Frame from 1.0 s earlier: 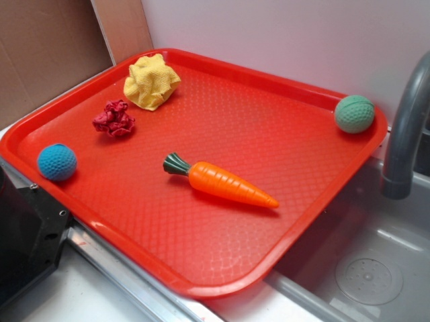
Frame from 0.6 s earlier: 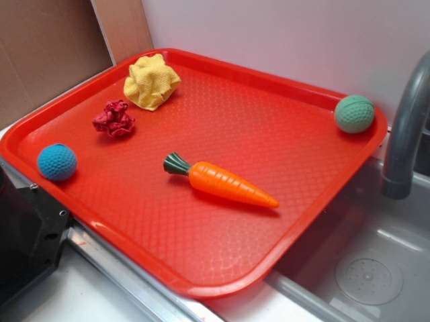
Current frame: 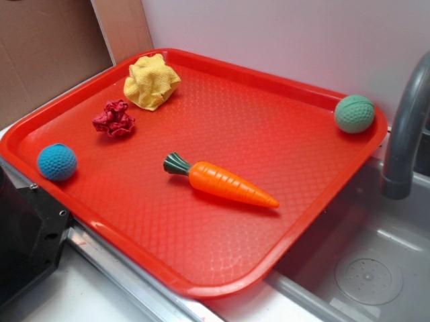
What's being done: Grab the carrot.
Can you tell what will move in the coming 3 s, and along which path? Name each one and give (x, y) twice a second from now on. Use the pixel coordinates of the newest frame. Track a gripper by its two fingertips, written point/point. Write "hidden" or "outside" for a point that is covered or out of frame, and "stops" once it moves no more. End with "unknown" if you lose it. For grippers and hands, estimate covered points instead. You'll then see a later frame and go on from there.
orange toy carrot: (220, 182) (220, 182) (220, 182) (219, 182) (219, 182) (218, 182) (184, 125)
robot's right gripper: outside (45, 2)/(68, 21) (138, 46)/(127, 80) (209, 109)/(172, 148) (237, 163)/(200, 198) (237, 180)/(211, 206) (195, 118)/(187, 144)

